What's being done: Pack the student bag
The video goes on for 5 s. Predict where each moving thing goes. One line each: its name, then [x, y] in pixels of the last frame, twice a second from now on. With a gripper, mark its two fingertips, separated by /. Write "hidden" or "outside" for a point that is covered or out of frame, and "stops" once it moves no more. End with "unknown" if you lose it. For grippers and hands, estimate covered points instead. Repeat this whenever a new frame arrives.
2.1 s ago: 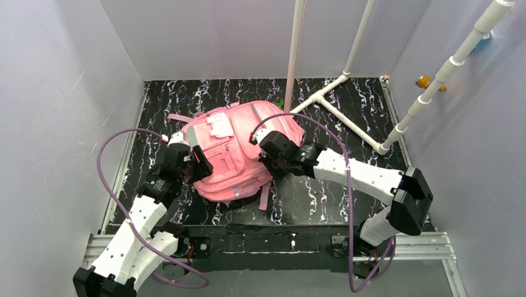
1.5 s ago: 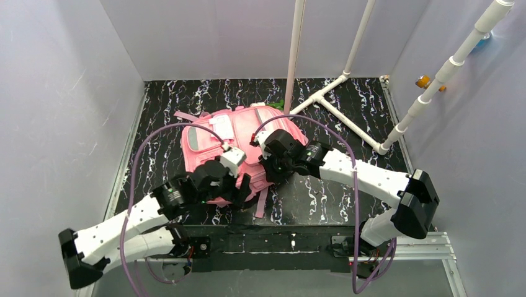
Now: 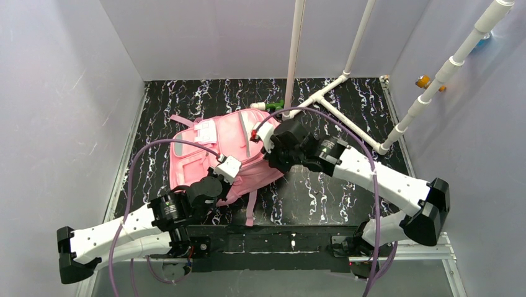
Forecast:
pink backpack: [224, 156] [220, 157] [218, 158] [218, 158] [218, 158] [217, 161] [217, 163] [216, 164] [215, 163] [231, 150] [225, 154]
robot's left gripper: [229, 173]/[229, 173] [218, 176]/[218, 176] [217, 176]/[218, 176] [217, 176]/[218, 176] [218, 176]/[219, 177] [231, 164]/[243, 174] [237, 168]/[250, 181] [239, 173]/[241, 175] [233, 171]/[235, 174] [218, 160]/[225, 166] [214, 167]/[229, 185]
robot's right gripper: [272, 163]/[272, 163] [282, 168]/[289, 162] [270, 172]/[280, 155] [261, 171]/[266, 155] [260, 167]/[261, 163] [262, 173]/[262, 172] [259, 178]/[259, 177] [257, 176]/[258, 175] [268, 158]/[268, 157] [257, 170]/[257, 169] [243, 183]/[243, 182]

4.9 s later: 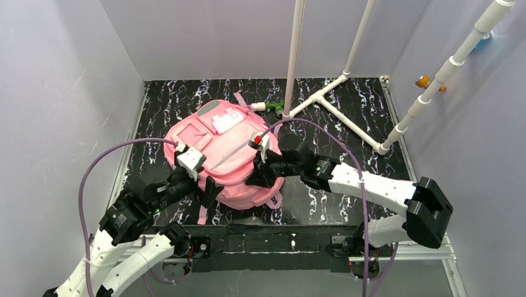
pink backpack: [225, 154] [225, 154] [225, 154] [224, 158] [220, 162] [217, 165] [216, 165] [212, 167] [208, 167] stops
robot's left gripper: [205, 166]/[223, 183] [227, 171]/[238, 191] [236, 173]/[236, 173] [222, 174]/[223, 175] [213, 168]/[224, 189] [241, 165]/[249, 179] [236, 170]/[236, 171] [230, 174]/[230, 175] [215, 178]/[216, 179] [210, 179]/[211, 180] [233, 171]/[234, 172]
robot's right gripper: [245, 182]/[245, 181] [242, 182]/[243, 181] [242, 178]/[243, 177] [272, 156]/[272, 155] [260, 167]/[260, 166] [250, 171]/[251, 170] [250, 168]/[251, 168] [255, 162]/[255, 162] [248, 155]/[248, 155] [243, 148]/[244, 146] [267, 139]/[280, 131]

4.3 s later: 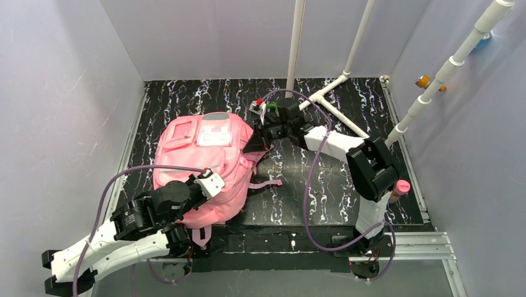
pink backpack: [205, 167] [207, 165] [210, 162] [213, 160] [211, 162] stops
robot's left gripper: [210, 180]/[211, 180] [217, 178]/[218, 179] [245, 163]/[246, 164] [241, 171]/[242, 172] [234, 175]/[235, 176] [232, 176]/[237, 180] [227, 175]/[238, 184] [214, 164]/[230, 174] [209, 161]/[227, 173] stops
robot's right gripper: [244, 149]/[244, 149] [254, 141]/[260, 136] [275, 141]/[292, 135] [264, 139]/[273, 129] [253, 151]/[252, 138] [246, 162]/[240, 147] [244, 164]/[237, 147] [242, 162]/[235, 144] [241, 161]/[234, 142] [240, 167]/[234, 152] [245, 173]/[240, 161]

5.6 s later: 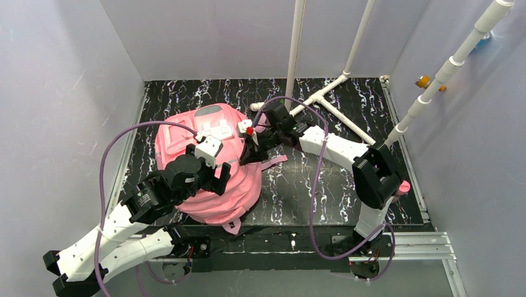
pink backpack: [209, 163] [216, 163] [224, 163] [230, 162] [233, 162] [233, 162] [242, 158] [256, 153] stops
robot's left gripper: [210, 161]/[229, 173] [199, 161]/[223, 165] [210, 172]/[225, 173] [228, 168]/[241, 169] [229, 162]/[245, 164] [204, 179]/[214, 179] [236, 174]/[241, 175] [239, 170]/[250, 170] [210, 164]/[226, 163] [215, 157]/[231, 155] [235, 156]/[236, 156]
robot's right gripper: [239, 164]/[238, 163] [252, 164]/[252, 164] [268, 148]/[268, 148] [279, 166]/[279, 166] [270, 178]/[270, 178] [269, 178]/[269, 178] [267, 186]/[268, 186] [255, 189]/[255, 189] [243, 189]/[243, 189] [246, 187]/[247, 187] [247, 189]/[247, 189]

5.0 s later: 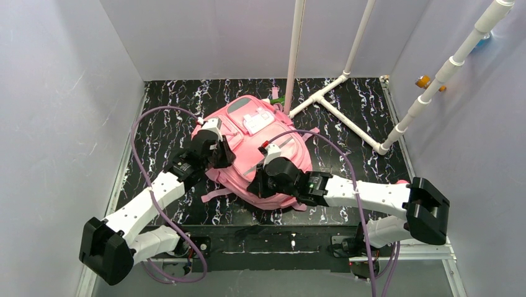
small clear bottle with pink cap: [397, 191] hidden hidden [397, 191] [397, 191] [397, 191] [397, 191] [393, 187] [364, 172] [339, 160] [330, 158]
robot's left gripper: [234, 155]/[236, 155] [232, 158]/[234, 158] [229, 153]/[243, 156] [233, 157]/[249, 162] [239, 163]/[252, 169] [239, 164]/[252, 171] [240, 166]/[253, 172] [241, 167]/[254, 172] [242, 167]/[256, 173] [272, 165]/[289, 179] [278, 164]/[286, 173]
robot's right gripper: [248, 189]/[248, 189] [226, 186]/[239, 182] [254, 167]/[275, 160] [340, 138]/[367, 146] [409, 159]/[429, 179] [396, 172]/[414, 192] [394, 176]/[409, 196] [396, 179]/[404, 189] [362, 162]/[372, 169] [327, 145]/[337, 148] [331, 150]/[341, 152]

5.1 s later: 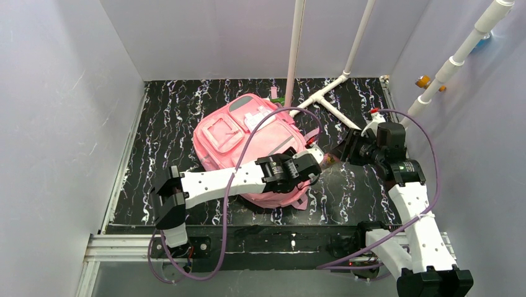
small clear bottle with pink cap: [331, 159] [329, 163] [328, 164] [328, 164] [323, 165] [304, 157] [282, 152] [275, 151] [272, 159] stops
robot's left gripper: [279, 164]/[285, 173] [277, 160]/[285, 171] [277, 160]/[282, 167] [276, 161]/[280, 166] [277, 160]/[277, 160] [272, 150]/[273, 151] [270, 145]/[270, 145] [269, 143]/[270, 144] [271, 141]/[271, 142] [273, 144]/[274, 144] [274, 146]/[275, 147]
robot's right gripper: [331, 150]/[341, 152] [329, 154]/[339, 157] [329, 155]/[339, 158] [328, 156]/[338, 158] [326, 155]/[335, 157] [313, 145]/[318, 149] [284, 141]/[288, 146] [272, 142]/[277, 146] [270, 142]/[284, 145] [289, 138]/[306, 138] [290, 156]/[293, 157]

